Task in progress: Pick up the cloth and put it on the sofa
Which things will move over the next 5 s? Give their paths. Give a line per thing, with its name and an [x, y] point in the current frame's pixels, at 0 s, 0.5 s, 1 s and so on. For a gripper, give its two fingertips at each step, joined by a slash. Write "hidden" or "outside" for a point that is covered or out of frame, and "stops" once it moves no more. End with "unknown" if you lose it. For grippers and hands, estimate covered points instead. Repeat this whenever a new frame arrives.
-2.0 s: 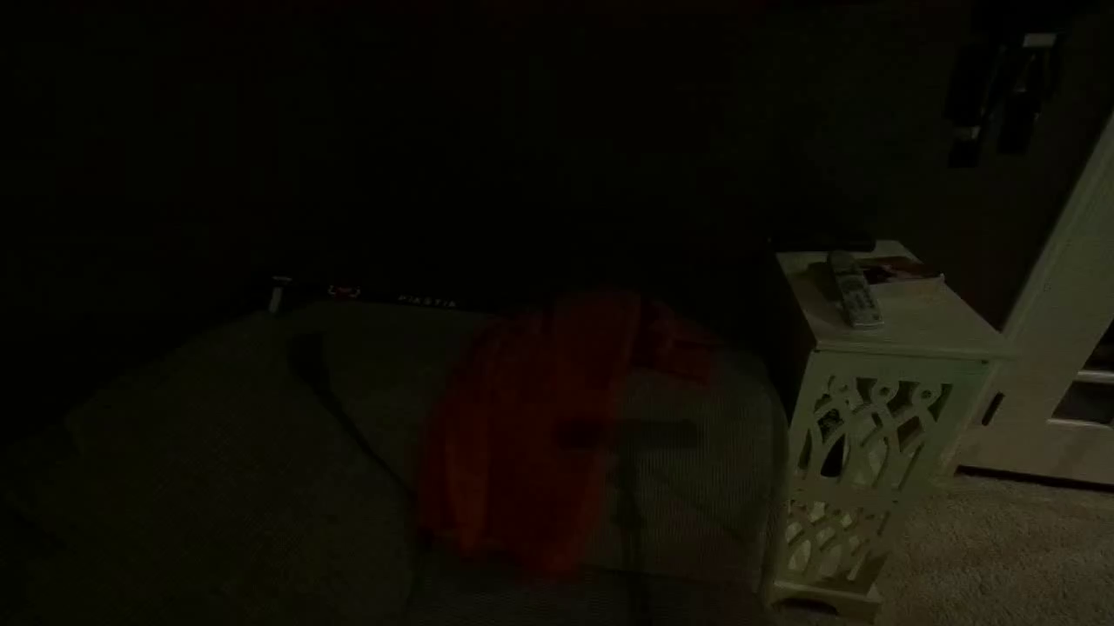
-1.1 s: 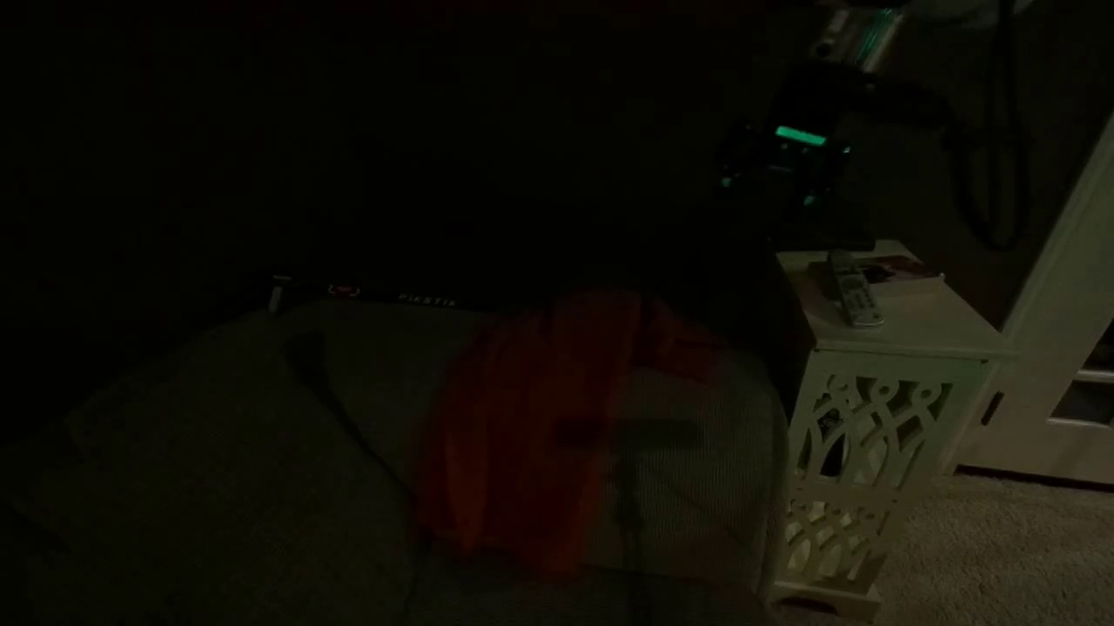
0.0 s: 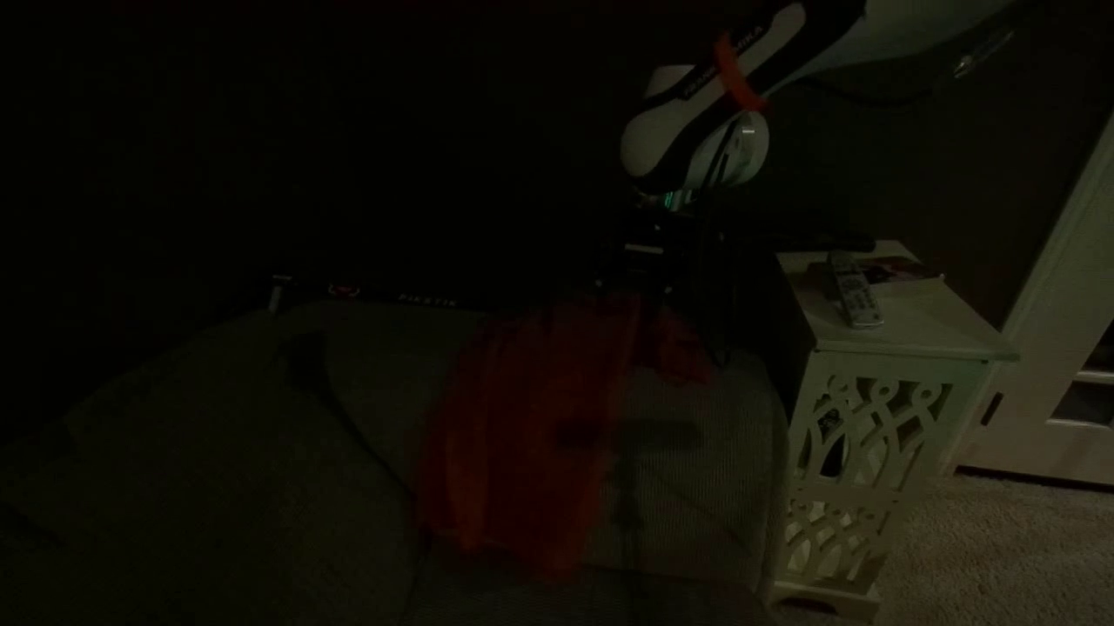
orange cloth: [543, 423] [542, 423] [541, 423] [534, 413] [530, 408] [515, 418] [470, 450] [473, 473] [472, 477] [488, 478] [498, 470]
gripper: [660, 301]/[609, 296] [643, 321]/[611, 320] [616, 308]/[610, 307] [545, 264]/[542, 264] [527, 261]/[524, 260] [462, 297]/[459, 297] [321, 468]/[316, 471] outside [276, 618]/[270, 623] outside [307, 581]/[290, 606]

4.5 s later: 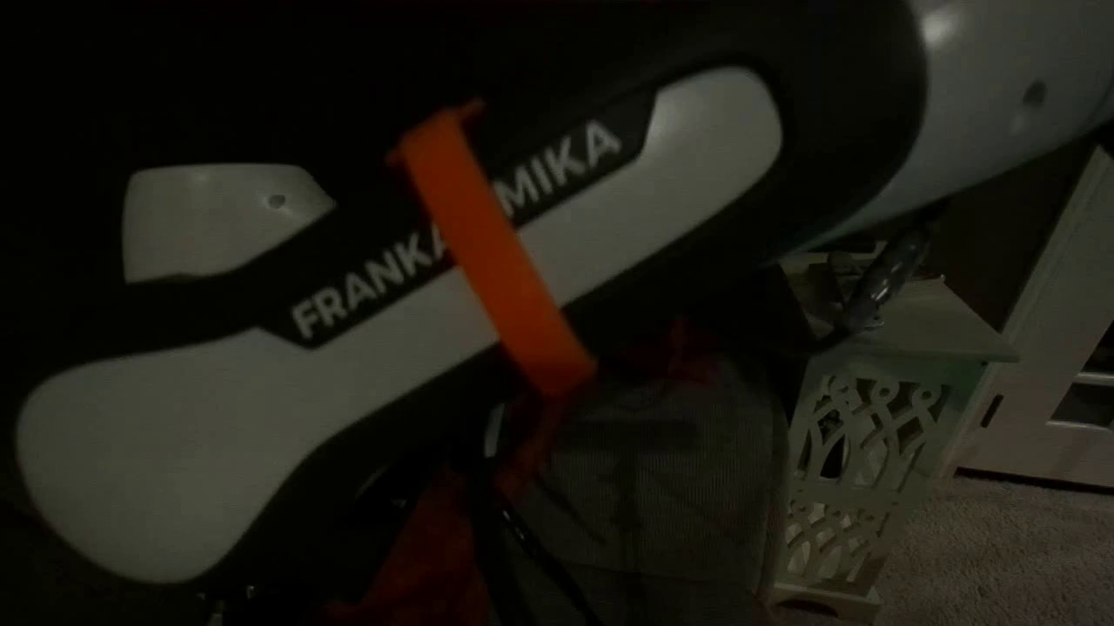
orange cloth: [487, 478] [497, 470] [506, 463] [515, 456] [515, 456] [515, 456] [515, 456] [515, 456] [514, 457] [512, 461] [495, 467]
gripper: outside [303, 584]/[288, 606] [396, 457]/[353, 510] [507, 294]/[458, 327] [555, 277]/[506, 302] [582, 290]/[531, 307] [609, 314]/[559, 319] [593, 354]/[561, 354] [578, 363]/[573, 363] [554, 364]/[551, 364] [441, 409]/[437, 410]

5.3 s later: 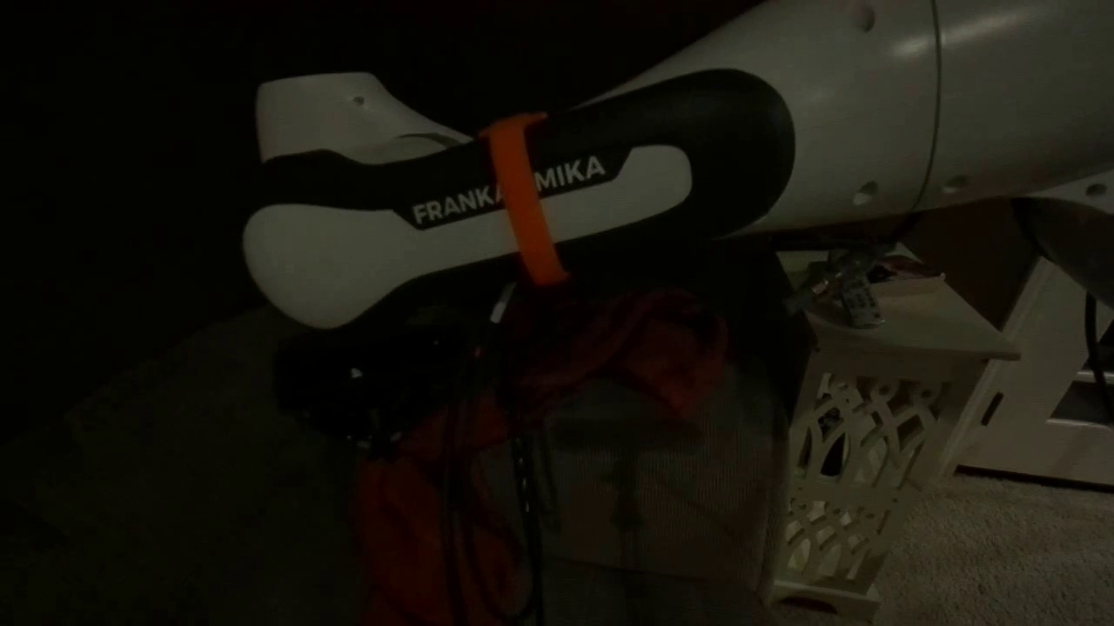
orange cloth: [487, 457] [492, 452] [461, 509] hidden hidden hidden [538, 492] stops
gripper: [394, 452]/[389, 453] [405, 446]/[401, 447] [309, 588]/[303, 592] outside outside [292, 550]/[200, 624] [415, 426]/[344, 473] [495, 351]/[438, 389] [510, 347]/[451, 382] [582, 303]/[526, 322] [623, 306]/[568, 315]

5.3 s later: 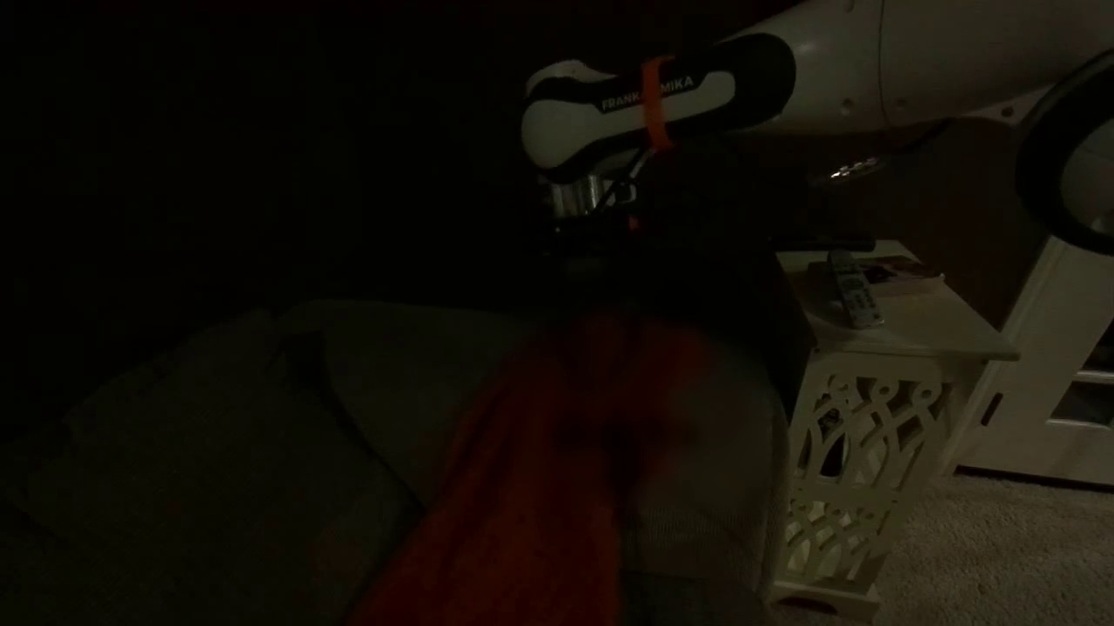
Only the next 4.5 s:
orange cloth: [538, 492] [538, 492] [538, 492] [538, 492] [538, 492] [538, 490] [529, 512] [500, 540] [468, 569] [442, 593]
gripper: [629, 323]/[573, 329] [613, 333]/[560, 328] [626, 328]/[573, 325] [651, 336]/[605, 334] [640, 354]/[620, 353] [630, 356]/[627, 356] [560, 402]/[556, 403] [535, 431]/[532, 431] [488, 477]/[484, 478] outside

